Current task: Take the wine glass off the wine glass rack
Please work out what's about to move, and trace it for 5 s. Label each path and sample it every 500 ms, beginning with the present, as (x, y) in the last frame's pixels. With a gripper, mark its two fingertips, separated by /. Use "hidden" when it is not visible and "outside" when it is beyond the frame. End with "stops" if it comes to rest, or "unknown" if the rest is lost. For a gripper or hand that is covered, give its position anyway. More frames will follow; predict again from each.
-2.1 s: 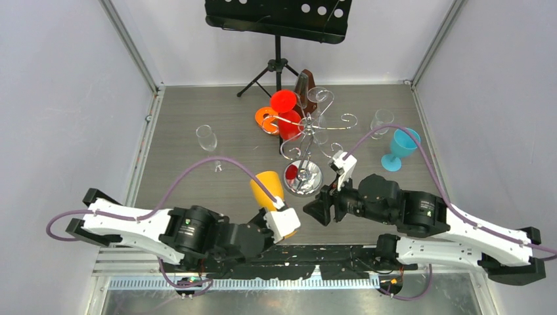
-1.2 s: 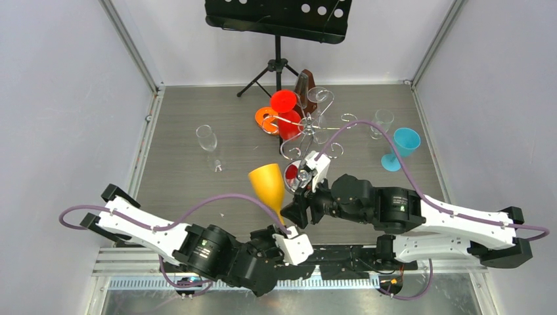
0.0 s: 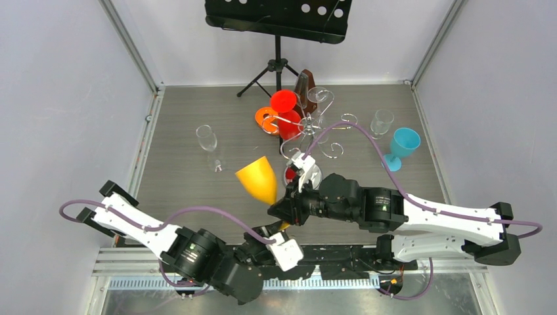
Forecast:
yellow plastic wine glass: (264, 189) (273, 185) (288, 182) (296, 188) (292, 194) (281, 197) (274, 197) (260, 193) (243, 188) (217, 182) (204, 176)
robot's left gripper: (281, 220)/(285, 226) (269, 204)/(281, 226) (256, 191)/(271, 213) (250, 181)/(263, 194) (251, 184)/(260, 188) (252, 189)/(257, 191) (254, 194)/(256, 194) (250, 194)/(250, 194) (223, 187)/(223, 187) (199, 183)/(199, 183) (187, 175)/(188, 174)
robot's right gripper: (270, 210)/(272, 209) (283, 203)/(284, 202) (300, 196)/(302, 194) (313, 199)/(314, 196) (306, 203)/(307, 200) (296, 202)/(296, 199) (291, 200)/(291, 197) (290, 199)/(292, 190) (303, 197)/(312, 177) (307, 195)/(323, 173) (302, 194)/(319, 175)

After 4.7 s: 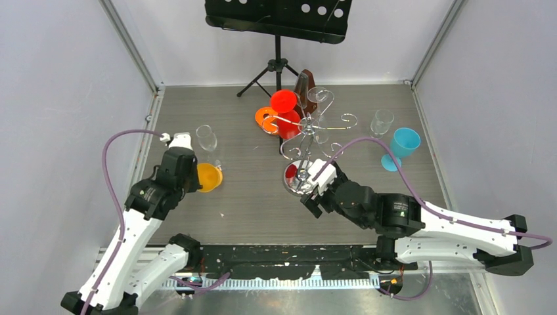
robot's left gripper: (192, 178)/(193, 178) (185, 175)/(186, 175) (185, 175)/(187, 174) (178, 175)/(194, 171) (174, 171)/(195, 166) (191, 174)/(210, 173) (211, 182)/(230, 185) stops
robot's right gripper: (303, 195)/(320, 175) (301, 195)/(317, 177) (299, 197)/(315, 180) (306, 197)/(323, 178) (315, 185)/(336, 167) (318, 155)/(343, 140) (304, 132)/(325, 123) (300, 119)/(312, 114) (300, 115)/(310, 112) (305, 114)/(308, 113) (308, 116)/(308, 116)

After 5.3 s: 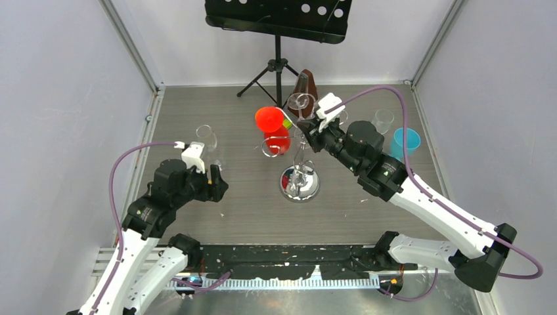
red plastic wine glass: (273, 130) (259, 150) (257, 164) (256, 164) (246, 165) (249, 168) (249, 165) (251, 164) (249, 166) stops
chrome wire glass rack: (301, 152) (293, 156) (288, 159) stops
clear stemmed glass: (300, 119) (279, 129) (266, 139) (261, 140) (257, 139) stops
robot's left gripper: (209, 181)/(227, 184) (210, 181)/(228, 186) (207, 175)/(226, 181) (210, 173)/(227, 179) (213, 172)/(229, 177) (218, 164)/(234, 169) (232, 160)/(244, 162) (242, 160)/(250, 160) (243, 161)/(250, 161) (246, 159)/(252, 158) (248, 154)/(254, 153)
robot's right gripper: (300, 122)/(301, 122) (289, 134)/(289, 133) (289, 141)/(289, 140) (286, 138)/(286, 136) (287, 133)/(289, 122) (304, 130)/(315, 106) (323, 140)/(341, 123) (325, 148)/(344, 132) (327, 154)/(346, 137) (327, 157)/(346, 140) (326, 159)/(345, 142)

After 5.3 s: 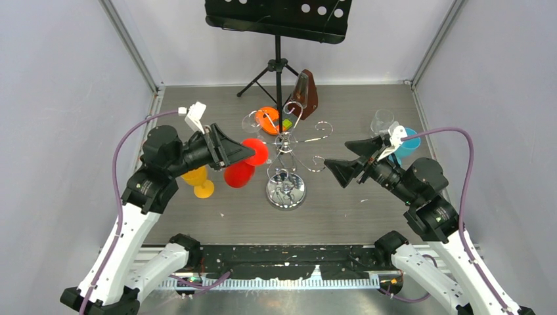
red plastic wine glass: (245, 163) (243, 159) (240, 155) (239, 149) (246, 145) (250, 150) (251, 157) (253, 163) (258, 164) (260, 170) (254, 184)
clear stemmed glass: (256, 139) (256, 139) (254, 139) (255, 139) (256, 139) (252, 140) (246, 142) (243, 143) (249, 141) (248, 144) (247, 146)
robot's left gripper: (248, 152)/(254, 151) (250, 151)/(251, 151) (243, 149)/(243, 149) (243, 143)/(244, 143) (251, 138)/(252, 138) (261, 148)/(262, 148) (255, 159)/(256, 159) (254, 163)/(255, 163) (262, 160)/(262, 160) (263, 166)/(263, 167) (255, 184)/(255, 185)
robot's right gripper: (326, 159)/(345, 142) (325, 160)/(344, 143) (326, 159)/(345, 143) (328, 160)/(347, 143) (329, 161)/(348, 144) (329, 162)/(347, 145) (329, 162)/(348, 145) (330, 159)/(349, 143) (332, 157)/(352, 143) (333, 156)/(354, 143) (332, 164)/(351, 152)

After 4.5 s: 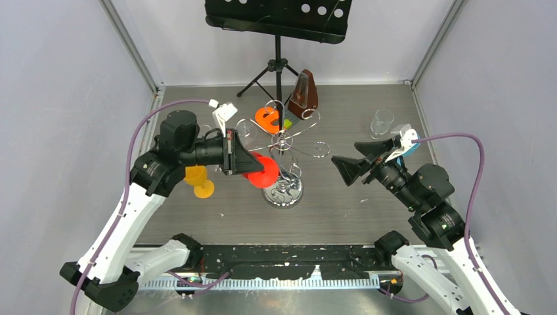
red plastic wine glass: (260, 170) (254, 184) (250, 202) (257, 211) (269, 215) (276, 221) (279, 223) (276, 220) (279, 218) (288, 217) (289, 207)
robot's left gripper: (263, 167)/(263, 167) (254, 185)/(255, 185) (252, 214)/(253, 215) (264, 226)/(264, 227) (285, 243)/(285, 244) (289, 254)/(289, 255) (292, 257)/(293, 258) (294, 256)/(294, 258) (289, 248)/(296, 272) (279, 229)/(291, 259) (267, 215)/(281, 239)
robot's right gripper: (333, 156)/(354, 143) (332, 164)/(351, 152) (325, 185)/(339, 172) (311, 214)/(322, 200) (292, 231)/(305, 217) (281, 237)/(294, 224) (276, 245)/(286, 236) (276, 244)/(277, 243) (281, 242)/(282, 240) (297, 235)/(299, 233) (304, 218)/(305, 216)

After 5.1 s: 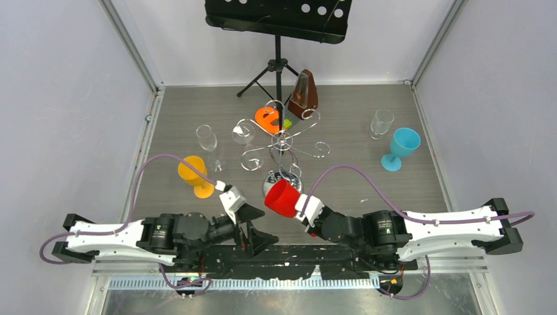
red plastic wine glass: (289, 205) (296, 206) (292, 209) (286, 213) (282, 214) (277, 213) (249, 206) (226, 198) (220, 194) (224, 193) (219, 186)
robot's left gripper: (265, 214)/(279, 236) (258, 207)/(273, 220) (259, 208)/(271, 215) (263, 212)/(269, 215) (265, 214)/(266, 214) (261, 213)/(261, 213) (232, 207)/(233, 207) (208, 199)/(209, 199) (205, 194)/(205, 194) (209, 192)/(210, 192) (203, 185)/(204, 185)
robot's right gripper: (305, 216)/(306, 214) (311, 211)/(312, 209) (306, 208)/(307, 206) (299, 212)/(300, 210) (299, 209)/(300, 207) (303, 211)/(305, 201) (308, 212)/(312, 199) (306, 213)/(311, 201) stops

